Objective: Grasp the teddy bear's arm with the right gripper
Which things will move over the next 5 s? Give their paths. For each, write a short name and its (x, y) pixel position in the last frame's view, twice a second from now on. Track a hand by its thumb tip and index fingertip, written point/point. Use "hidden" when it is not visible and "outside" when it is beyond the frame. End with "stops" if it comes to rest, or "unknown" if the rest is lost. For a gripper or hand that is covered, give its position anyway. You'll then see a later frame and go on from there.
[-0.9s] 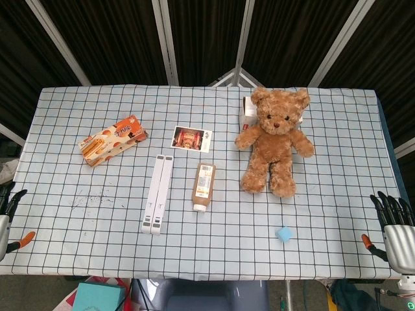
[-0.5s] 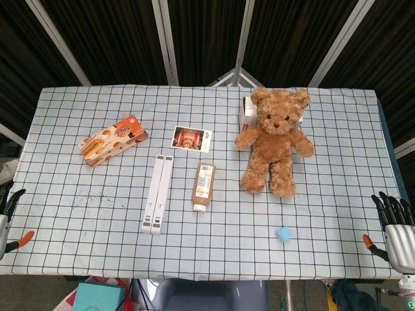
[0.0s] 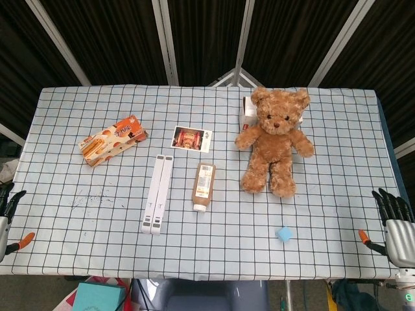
left robot hand: (34, 234)/(26, 191) (31, 230)/(21, 189) (25, 227)/(12, 187) (27, 227)/(16, 186) (28, 226)/(18, 185) (29, 227)/(20, 186) stops
right robot hand: (360, 231)/(373, 192) (324, 197)/(334, 159) (314, 161)/(324, 136) (305, 155)/(314, 137) (300, 153)/(308, 136) (299, 150)/(306, 135) (300, 151)/(308, 139) stops

